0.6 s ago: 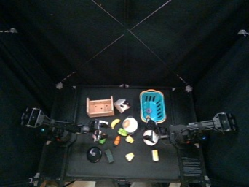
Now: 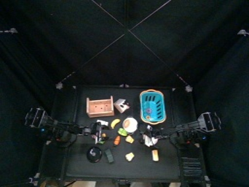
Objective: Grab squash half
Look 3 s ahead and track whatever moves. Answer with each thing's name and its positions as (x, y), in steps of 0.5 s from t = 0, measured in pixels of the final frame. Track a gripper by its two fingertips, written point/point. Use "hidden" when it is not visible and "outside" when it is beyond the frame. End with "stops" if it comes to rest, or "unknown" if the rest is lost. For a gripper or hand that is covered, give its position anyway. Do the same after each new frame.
left gripper: (110, 129)/(110, 129) (111, 132)/(111, 129) (111, 136)/(112, 130) (111, 139)/(112, 130) stops
right gripper: (140, 142)/(142, 134) (135, 142)/(138, 134) (131, 141)/(133, 134) (128, 141)/(129, 135) (128, 142)/(129, 135) (128, 142)/(130, 137) (129, 144)/(130, 139)

